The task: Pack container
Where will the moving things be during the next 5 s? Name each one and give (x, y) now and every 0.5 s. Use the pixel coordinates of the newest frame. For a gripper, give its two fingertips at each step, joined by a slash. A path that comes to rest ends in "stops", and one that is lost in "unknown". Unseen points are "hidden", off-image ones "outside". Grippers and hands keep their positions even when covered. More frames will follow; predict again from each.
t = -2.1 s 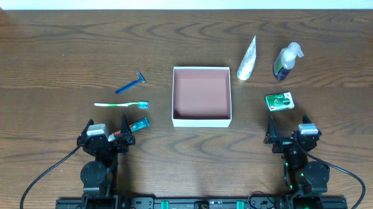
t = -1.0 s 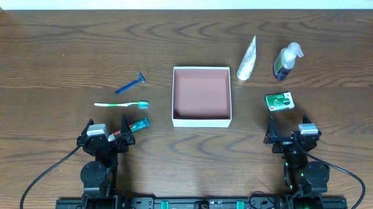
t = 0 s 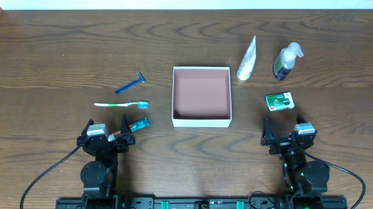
white lotion tube: (248, 60) (248, 60) (248, 60) (248, 60) (248, 60) (251, 61) (244, 62) (221, 64) (199, 67) (186, 64) (185, 66)
robot's right gripper: (266, 119)/(295, 115) (269, 97)/(301, 92) (246, 51)/(275, 45) (244, 50)/(270, 48) (248, 52)/(262, 52) (256, 50)/(256, 50) (262, 46)/(262, 46) (246, 46)/(246, 46) (201, 55)/(201, 55) (189, 56)/(189, 56) (188, 57)/(188, 57)

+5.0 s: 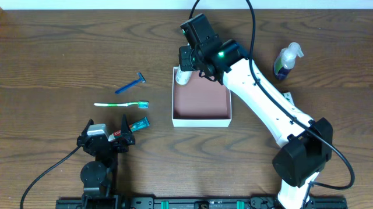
pump bottle with blue liquid: (287, 61) (287, 61) (287, 61) (287, 61) (287, 61) (287, 61) (287, 61) (288, 62) (289, 61) (289, 55) (255, 56)
robot's right gripper: (188, 57)/(188, 57) (178, 58)/(194, 57) (169, 60)/(189, 58) (179, 49)/(203, 47) (266, 30)/(294, 37) (298, 28)/(327, 34) (284, 49)/(302, 50) (286, 49)/(295, 49) (287, 46)/(296, 47) (291, 38)/(300, 39) (252, 33)/(260, 33)

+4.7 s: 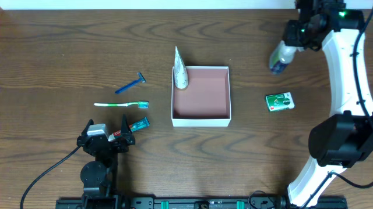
pump bottle with blue liquid: (285, 55) (235, 57) (210, 63) (200, 70) (198, 75) (197, 79) stops
robot's right gripper: (283, 36)/(291, 37) (228, 36)/(236, 36) (203, 42)/(212, 41) (192, 53)/(200, 52) (190, 59)/(198, 58) (185, 59)/(199, 56) (187, 52)/(205, 49) (244, 57)/(274, 59) (261, 87)/(291, 88) (269, 103)/(295, 100) (266, 98)/(290, 92)

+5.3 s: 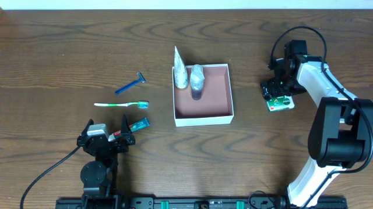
green soap box: (280, 102) (278, 105) (277, 103) (265, 87) (242, 62) (223, 66) (217, 72) (215, 78) (214, 82) stops
robot's right gripper: (266, 96)/(289, 91) (264, 104)/(287, 99) (265, 102)/(286, 99) (260, 74)/(281, 74) (226, 52)/(244, 53) (203, 59)/(224, 57) (204, 65)/(225, 63) (201, 65)/(224, 63) (201, 61)/(224, 59) (234, 35)/(261, 37) (298, 60)/(325, 70)

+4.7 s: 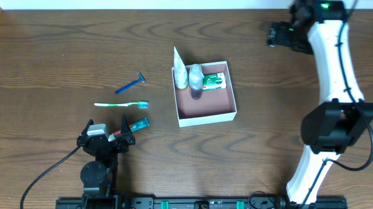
robot's left gripper: (93, 120)/(124, 116) (93, 120)/(124, 116) (95, 119)/(126, 115) (94, 109)/(127, 105) (126, 102)/(151, 96) (125, 132)/(138, 109) (133, 129)/(138, 104) (131, 129)/(135, 113) (130, 128)/(131, 124) (132, 125)/(135, 122) (141, 100)/(146, 99)
robot's right gripper: (271, 42)/(300, 49) (304, 76)/(330, 88) (305, 80)/(331, 93) stops

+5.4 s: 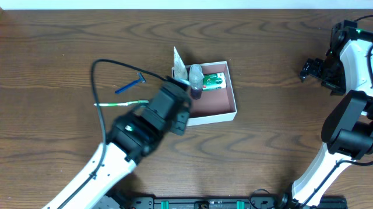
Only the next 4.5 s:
robot's left gripper: (176, 106)/(181, 108) (209, 98)/(213, 102) (210, 106)/(210, 111) (210, 103)/(208, 116) (217, 97)/(214, 116) (215, 89)/(224, 111) (121, 58)/(146, 71) (129, 83)/(144, 100) (111, 88)/(126, 104) (117, 98)/(132, 112)

